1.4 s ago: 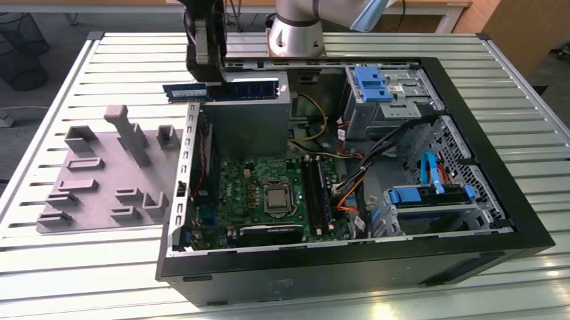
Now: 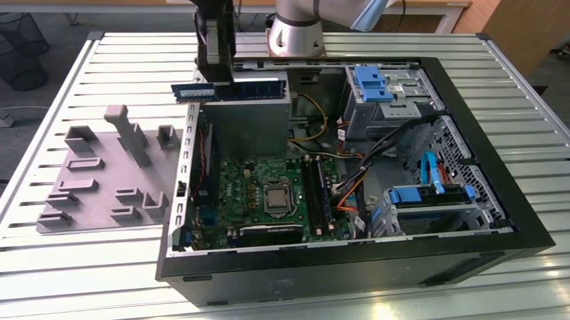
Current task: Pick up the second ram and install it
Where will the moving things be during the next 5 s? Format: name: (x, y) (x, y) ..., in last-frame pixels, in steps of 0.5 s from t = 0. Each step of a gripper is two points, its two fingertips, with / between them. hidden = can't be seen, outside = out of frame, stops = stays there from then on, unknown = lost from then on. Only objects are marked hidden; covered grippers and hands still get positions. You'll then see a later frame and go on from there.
blue RAM stick: (229, 92) (232, 92) (235, 92) (239, 92) (245, 91) (251, 91) (257, 91) (262, 91) (270, 91) (277, 91) (286, 91)
gripper: (222, 105)/(222, 108) (229, 105)/(229, 107) (234, 105)/(234, 107) (234, 105)/(234, 107) (235, 105)/(235, 107) (241, 104)/(241, 107) (249, 104)/(249, 106) (256, 104)/(256, 106) (262, 104)/(263, 106) (270, 103)/(270, 106) (278, 103)/(278, 105)

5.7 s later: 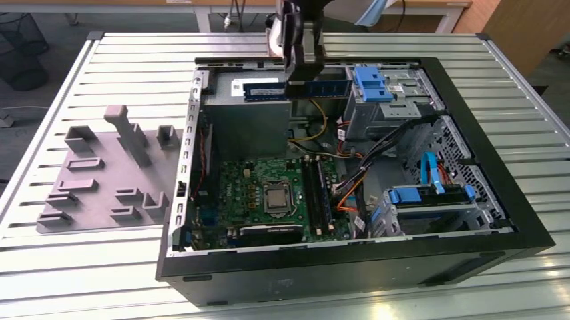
blue RAM stick: (297, 91) (301, 91) (305, 91) (310, 91) stops
gripper: (288, 103)/(289, 105) (295, 102)/(295, 105) (295, 102)/(296, 104) (302, 102)/(303, 104) stops

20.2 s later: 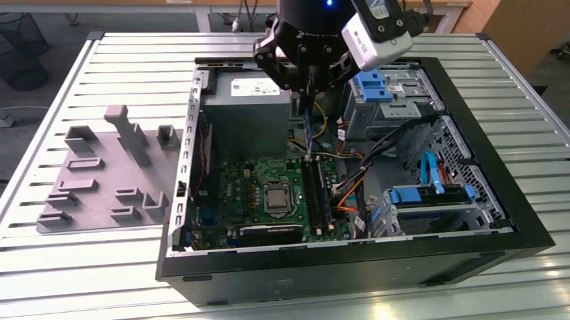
blue RAM stick: (307, 118) (307, 119) (307, 121) (307, 124) (307, 127) (307, 128) (307, 130) stops
gripper: (305, 120)/(302, 120) (305, 121)/(302, 122) (305, 124)/(302, 124) (305, 126)/(302, 126) (304, 128)/(302, 128) (304, 130)/(302, 131) stops

